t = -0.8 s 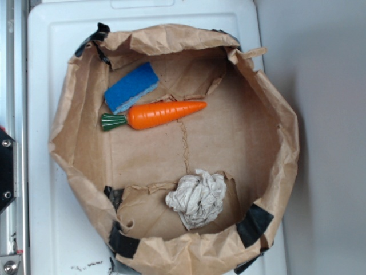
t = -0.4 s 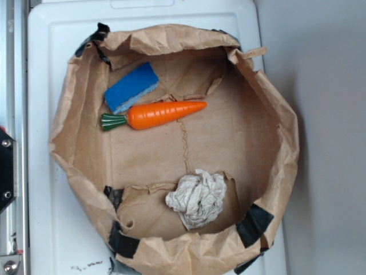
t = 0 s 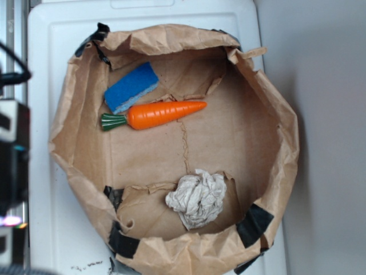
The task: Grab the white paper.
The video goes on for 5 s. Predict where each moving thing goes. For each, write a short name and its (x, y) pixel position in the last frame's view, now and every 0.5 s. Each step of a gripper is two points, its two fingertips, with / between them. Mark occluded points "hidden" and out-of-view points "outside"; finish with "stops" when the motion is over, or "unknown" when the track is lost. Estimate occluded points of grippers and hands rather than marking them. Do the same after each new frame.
black robot gripper: outside outside (19, 95)/(19, 155) (36, 96)/(36, 156) (54, 97)/(54, 158) (89, 116)/(87, 176) (123, 135)/(120, 195) (163, 142)/(161, 202) (175, 143)/(173, 203) (181, 145)/(181, 204) (187, 149)/(192, 205)

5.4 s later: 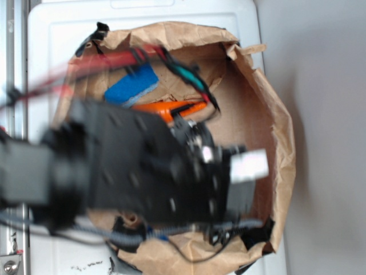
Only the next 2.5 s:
crumpled white paper: hidden hidden (197, 199) hidden hidden (205, 187)
black robot gripper: (192, 152)/(200, 206) (196, 170)/(199, 222) (199, 166)/(200, 218) (202, 176)/(204, 219) (208, 190)/(210, 218) (212, 178)/(214, 198)

